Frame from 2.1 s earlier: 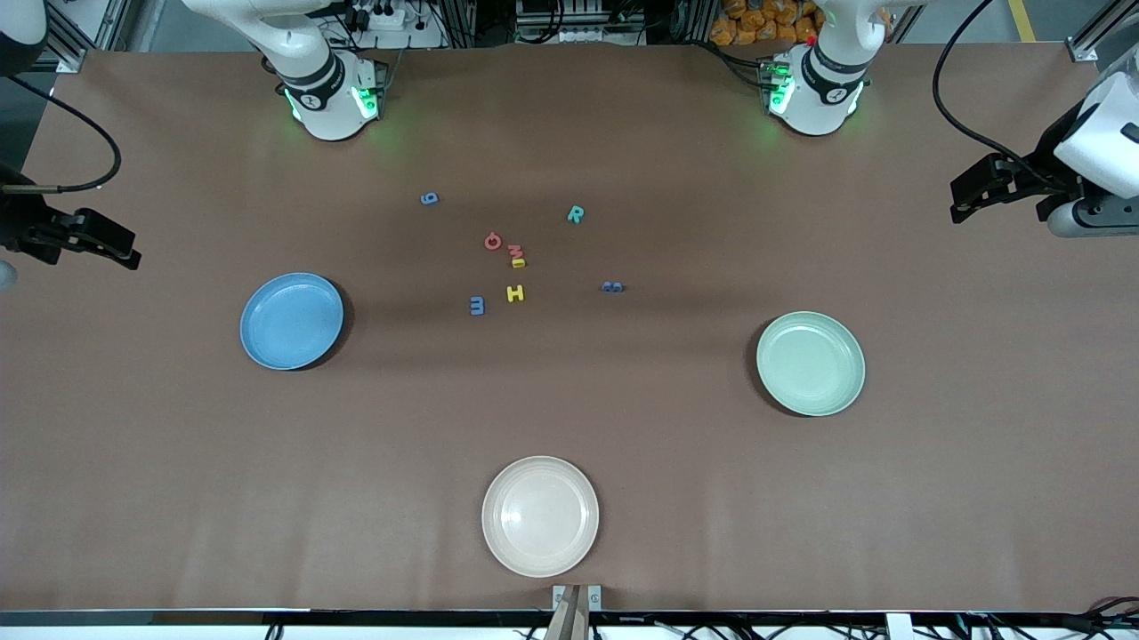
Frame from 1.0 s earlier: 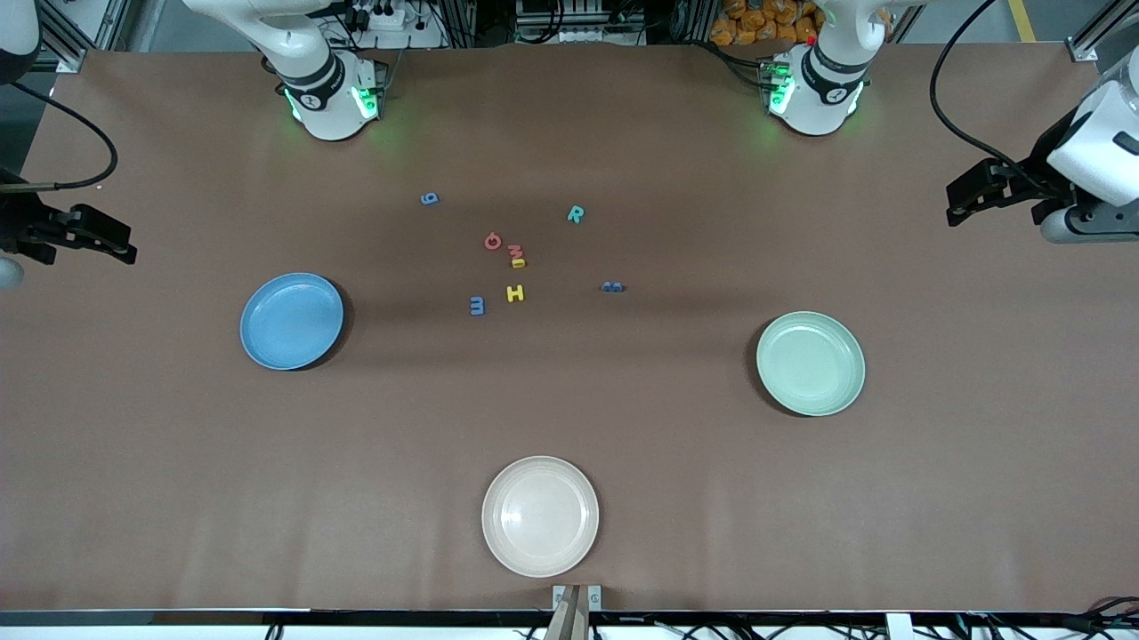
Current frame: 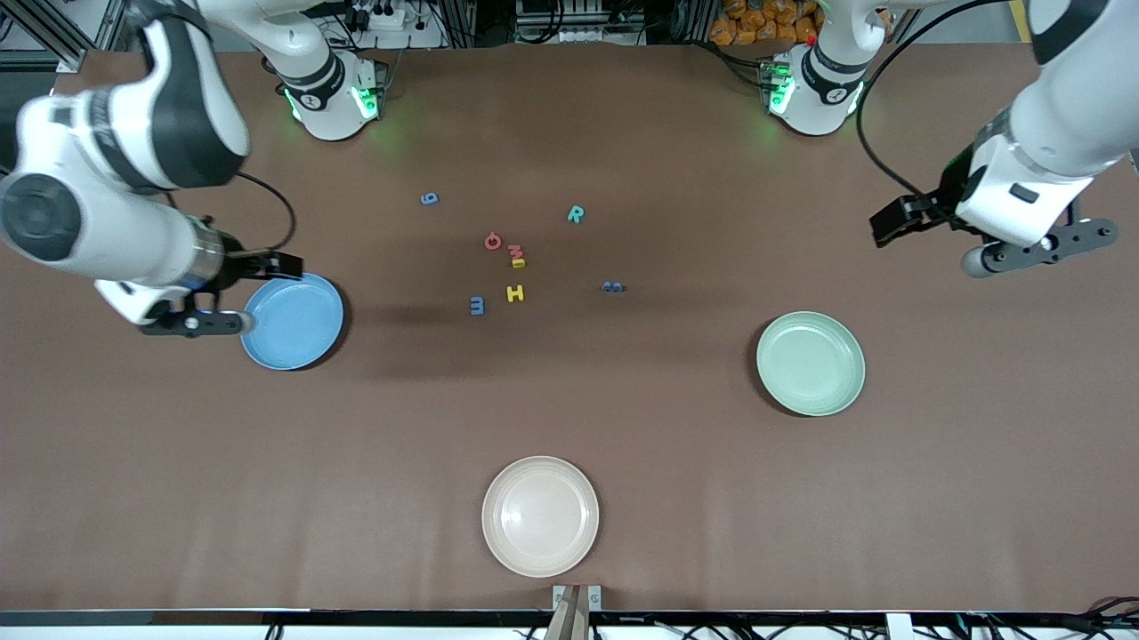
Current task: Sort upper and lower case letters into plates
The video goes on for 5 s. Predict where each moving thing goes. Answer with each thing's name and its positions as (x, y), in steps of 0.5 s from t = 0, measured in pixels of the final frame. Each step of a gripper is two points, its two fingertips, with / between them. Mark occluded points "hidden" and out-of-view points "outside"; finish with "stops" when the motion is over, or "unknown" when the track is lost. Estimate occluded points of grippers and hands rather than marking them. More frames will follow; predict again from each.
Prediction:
robot's left gripper: (878, 241)/(946, 224) (807, 258)/(867, 230) (775, 291)/(828, 260) (712, 311)/(748, 269) (668, 323)/(686, 274) (657, 324)/(665, 273) (628, 307)/(630, 260) (617, 302)/(616, 259) (612, 299)/(612, 257) (610, 304)/(610, 263) (611, 297)/(611, 278)
robot's right gripper: (242, 275)/(300, 274) (310, 277)/(362, 277) (343, 244)/(391, 242) (384, 230)/(427, 225) (400, 219)/(441, 212) (405, 212)/(446, 204) (408, 211)/(448, 202) (412, 214)/(452, 204) (407, 207)/(446, 195) stops

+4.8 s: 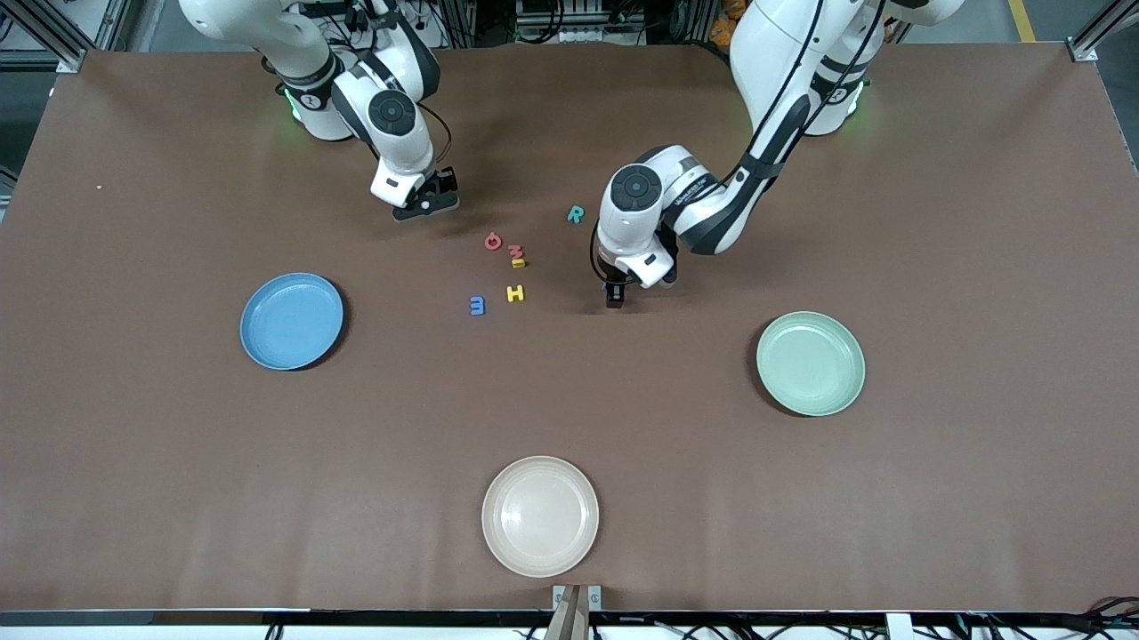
robot's left gripper: (610, 302)/(610, 268) (612, 291)/(612, 287) (639, 312)/(640, 308) (680, 320)/(682, 315) (760, 324)/(764, 320) (840, 334)/(845, 332) (840, 334)/(846, 332) (816, 344)/(836, 339) (800, 358)/(852, 347) (822, 338)/(880, 327) (881, 281)/(951, 272)
robot's right gripper: (414, 205)/(439, 198) (414, 205)/(437, 199) (416, 205)/(434, 200) (402, 212)/(418, 208) (382, 227)/(399, 224) (328, 264)/(345, 262) (286, 292)/(304, 291) (275, 301)/(306, 299) (293, 286)/(339, 284) (375, 259)/(419, 261) (411, 272)/(455, 271)

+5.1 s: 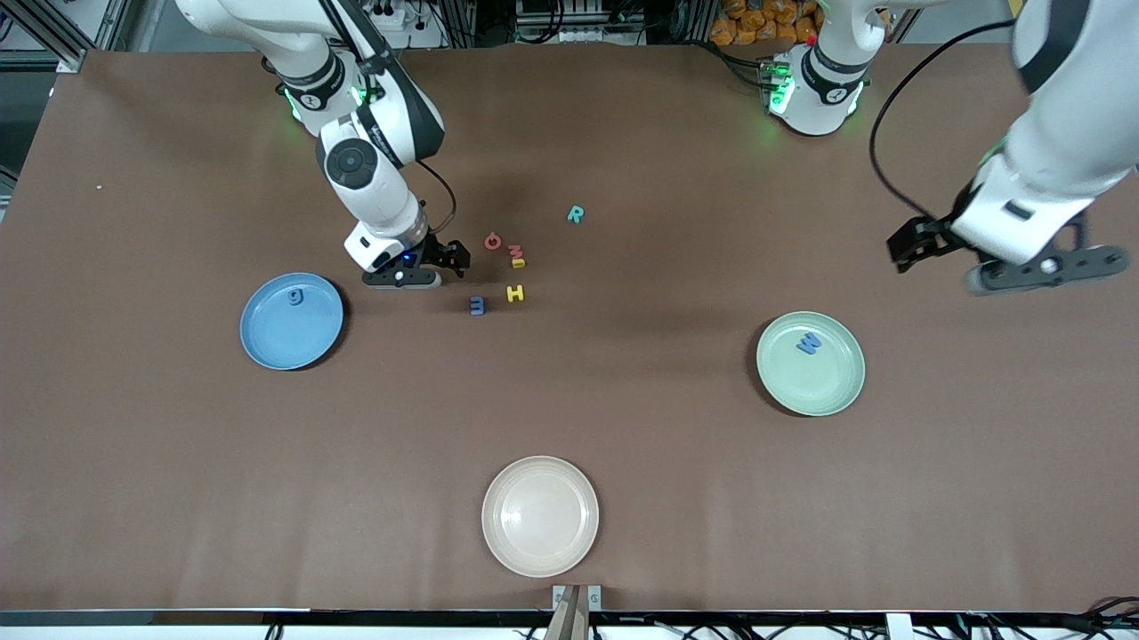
robot's left gripper: (900, 268)/(974, 257) (961, 239)/(1041, 231) (965, 237)/(1043, 232) (972, 231)/(1050, 225) (974, 227)/(1053, 221) (972, 226)/(1051, 221) (969, 226)/(1047, 220) (960, 226)/(1039, 221) (939, 228)/(1017, 226) (800, 243)/(870, 247) (679, 238)/(741, 244)
robot's right gripper: (417, 274)/(460, 273) (444, 288)/(488, 288) (450, 300)/(494, 301) (455, 302)/(495, 303) (462, 301)/(495, 302) (474, 304)/(490, 304) (474, 303)/(487, 303) (443, 300)/(456, 301) (383, 302)/(397, 301) (312, 316)/(326, 313) (297, 324)/(318, 320)

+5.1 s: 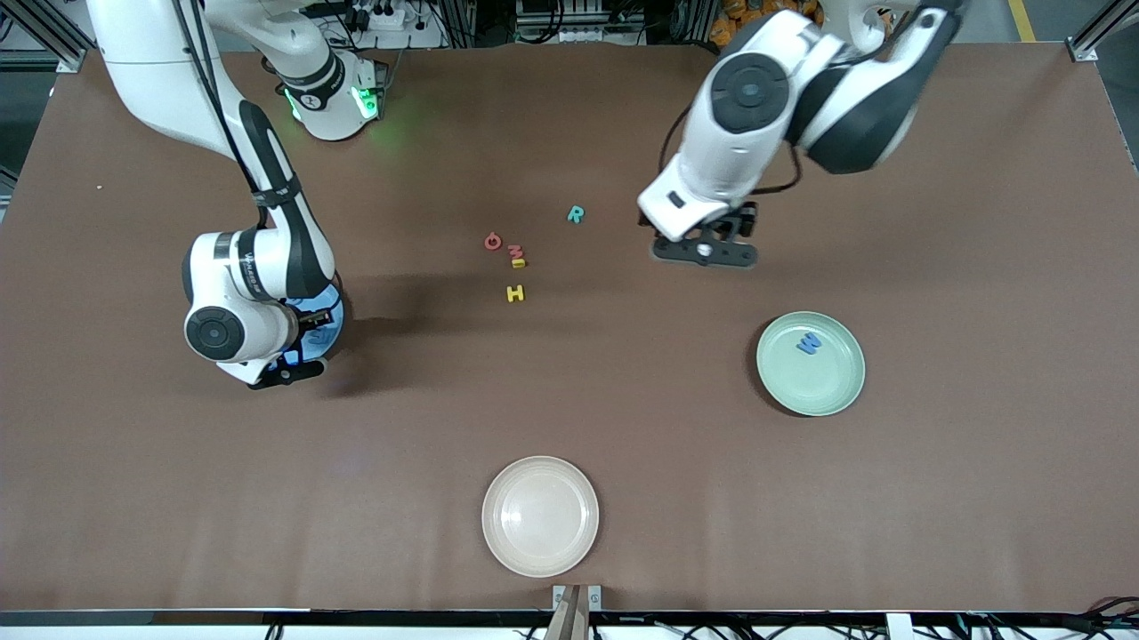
robot's left gripper: (660, 233)/(720, 238) (620, 218)/(674, 220) (575, 214)/(626, 216) (553, 212)/(600, 220) (549, 202)/(592, 214) (552, 202)/(593, 214) (553, 203)/(591, 214) (557, 207)/(593, 218) (557, 207)/(591, 218) (560, 212)/(585, 220) (567, 217)/(580, 221)

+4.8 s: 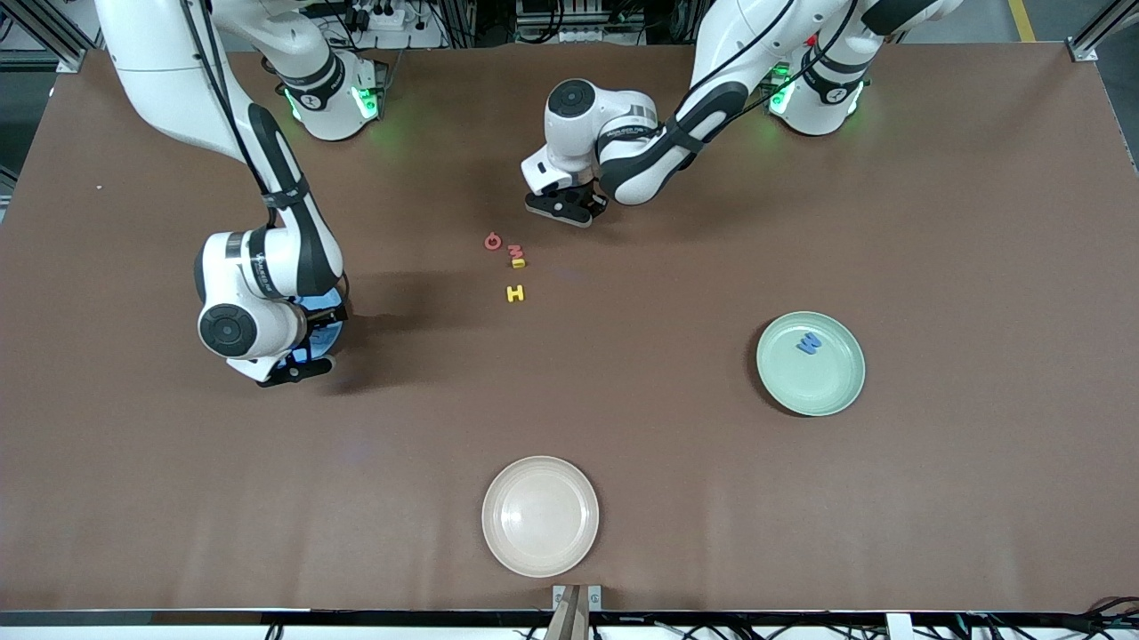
teal uppercase letter R: hidden (589, 236) hidden hidden hidden hidden hidden hidden hidden (819, 364) (819, 364)
robot's left gripper: (566, 215)/(578, 219) (584, 235)/(597, 237) (651, 257)/(667, 258) (777, 312)/(793, 313) (841, 330)/(858, 331) (835, 345)/(851, 347) (819, 355)/(834, 357) (812, 360)/(848, 364) (821, 365)/(876, 372) (831, 362)/(889, 368) (841, 352)/(902, 358)
robot's right gripper: (290, 327)/(336, 316) (291, 327)/(336, 316) (291, 327)/(336, 316) (298, 325)/(344, 317) (368, 301)/(415, 300) (474, 264)/(521, 263) (489, 254)/(534, 252) (495, 264)/(538, 261) (500, 265)/(543, 262) stops

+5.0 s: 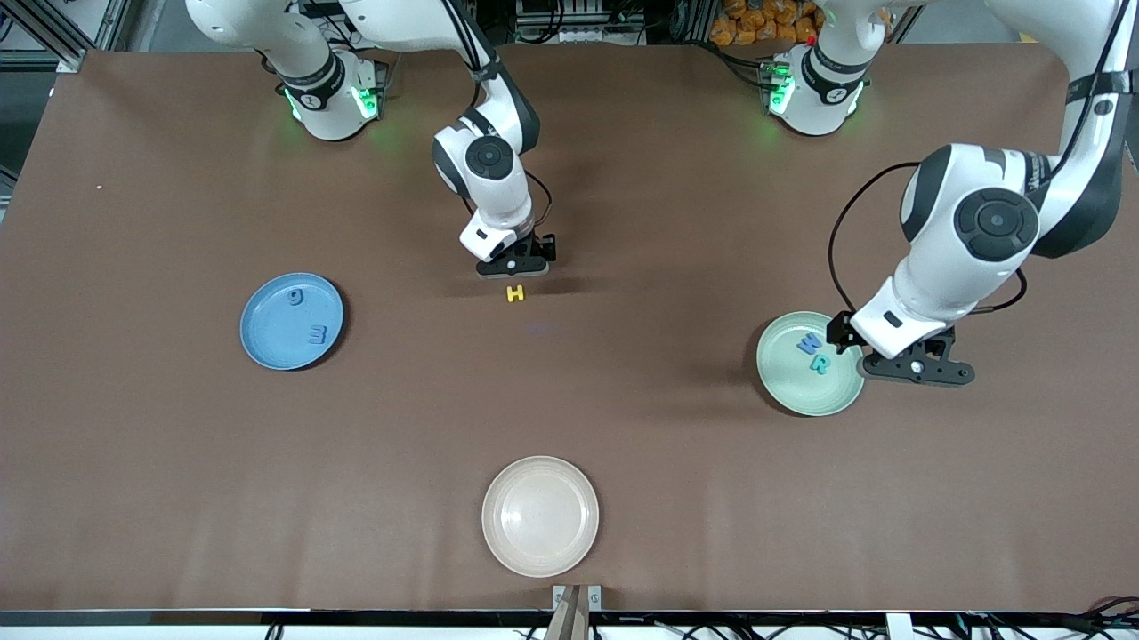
robot's left gripper: (841, 350)/(903, 356) (843, 341)/(907, 347) (831, 331)/(895, 338) (830, 330)/(894, 338) (825, 324)/(890, 332) (821, 308)/(885, 315) (815, 307)/(879, 313) (801, 305)/(864, 309) (778, 304)/(840, 304) (764, 304)/(825, 303) (707, 294)/(765, 291)
robot's right gripper: (508, 269)/(542, 266) (510, 270)/(540, 267) (512, 270)/(539, 268) (512, 268)/(538, 266) (512, 267)/(537, 265) (514, 267)/(533, 265) (517, 267)/(529, 265) (516, 266)/(529, 265) (514, 259)/(527, 259) (493, 268)/(506, 268) (408, 283)/(422, 284)

